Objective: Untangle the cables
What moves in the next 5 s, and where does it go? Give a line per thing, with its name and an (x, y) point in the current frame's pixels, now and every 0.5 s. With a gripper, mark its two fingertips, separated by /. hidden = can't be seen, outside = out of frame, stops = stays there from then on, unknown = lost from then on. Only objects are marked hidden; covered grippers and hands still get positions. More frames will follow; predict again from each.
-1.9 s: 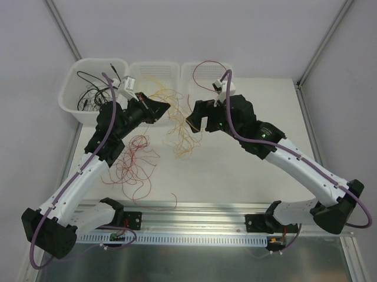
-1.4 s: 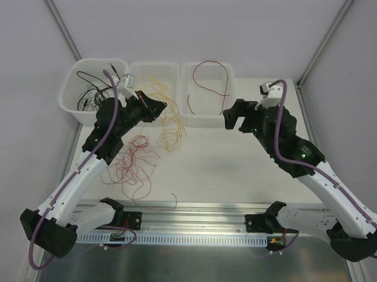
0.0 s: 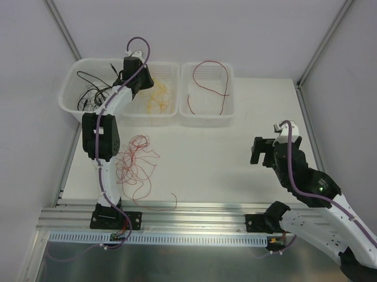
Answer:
long tangled red cable: (133, 167) (133, 167) (133, 167) (133, 167) (133, 167) (133, 167) (133, 167) (133, 167) (133, 167) (140, 167) (160, 175)
thin red wire: (136, 157) (136, 157) (136, 157) (136, 157) (136, 157) (136, 157) (136, 157) (136, 157) (136, 157) (146, 156) (165, 162)
robot's left gripper: (152, 82)/(154, 82) (141, 80)/(158, 78) (140, 111)/(158, 107) (148, 128)/(159, 126) (153, 122)/(154, 122) (152, 83)/(153, 82) (150, 107)/(153, 107) (137, 93)/(156, 89) (127, 148)/(145, 142) (140, 164)/(148, 160) (178, 178)/(188, 179)
robot's right gripper: (253, 147)/(278, 146) (251, 152)/(275, 151) (247, 157)/(270, 155) (247, 158)/(270, 156) (248, 159)/(271, 156) (249, 159)/(272, 157) (248, 159)/(272, 157) (241, 164)/(263, 159) (214, 175)/(231, 166) (197, 185)/(212, 172) (201, 173)/(220, 165)

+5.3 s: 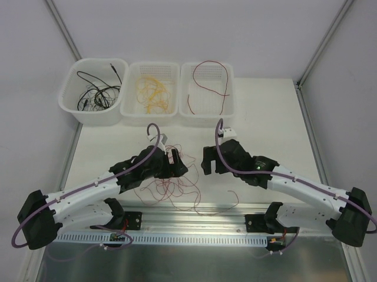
long tangled red cable: (173, 181) (173, 181) (176, 180) (179, 180) (192, 174) (195, 169) (180, 166) stops
thin red wire: (177, 167) (178, 165) (182, 161) (186, 157) (205, 153) (235, 149) (271, 145) (248, 125) (227, 92) (214, 83) (208, 91)
robot's left gripper: (171, 170)/(187, 169) (160, 169)/(176, 167) (158, 171)/(174, 169) (158, 172)/(174, 170) (164, 176)/(170, 176) (165, 167)/(166, 167) (147, 163)/(148, 162) (140, 140)/(158, 138) (128, 144)/(150, 144) (122, 146)/(144, 145) (122, 145)/(144, 145)
robot's right gripper: (202, 165)/(221, 160) (184, 162)/(201, 161) (184, 163)/(189, 164) (202, 147)/(202, 147) (217, 147)/(217, 147) (259, 140)/(260, 140) (271, 142)/(272, 142) (252, 111)/(252, 111) (231, 68)/(231, 68) (213, 68)/(213, 68) (201, 84)/(213, 83)

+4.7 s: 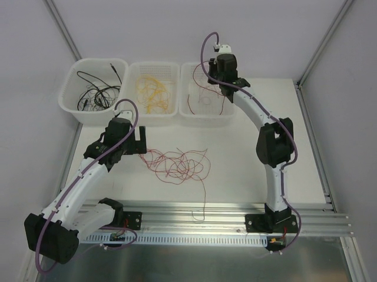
long tangled red cable: (177, 166) (177, 166) (177, 166) (177, 166) (177, 166) (177, 165) (176, 163) (174, 160) (175, 159) (176, 160) (177, 161)
robot's left gripper: (122, 146)/(144, 145) (121, 145)/(143, 144) (113, 144)/(136, 142) stops
robot's right gripper: (209, 75)/(212, 75) (202, 86)/(216, 84) (199, 148)/(211, 137) (200, 216)/(206, 201) (195, 219)/(196, 216) (180, 187)/(180, 187) (174, 161)/(174, 161) (182, 160)/(183, 159) (181, 159)/(189, 154) (180, 156)/(195, 147) (183, 156)/(192, 152)

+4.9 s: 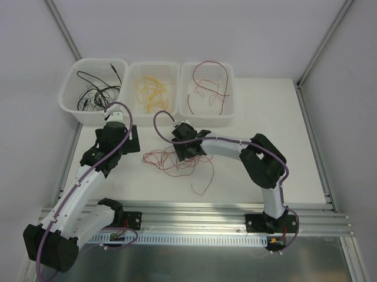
long tangled red cable: (177, 162) (179, 160) (197, 117) (209, 80) (209, 82) (206, 95) (206, 99) stops
robot's left gripper: (112, 145)/(135, 142) (112, 145)/(135, 142) (113, 145)/(135, 142) (113, 145)/(136, 142) (114, 145)/(137, 143) (115, 145)/(138, 143) (115, 145)/(138, 143) (115, 144)/(138, 142) (113, 143)/(135, 140) (100, 144)/(124, 140) (90, 153)/(114, 147)
robot's right gripper: (182, 157)/(194, 152) (188, 155)/(188, 155) (200, 107)/(200, 107) (223, 57)/(223, 57) (216, 59)/(217, 59) (212, 90)/(212, 90) (200, 103)/(204, 102) (201, 89)/(216, 85) (225, 94)/(247, 90) (293, 133)/(323, 139) (299, 159)/(327, 166)

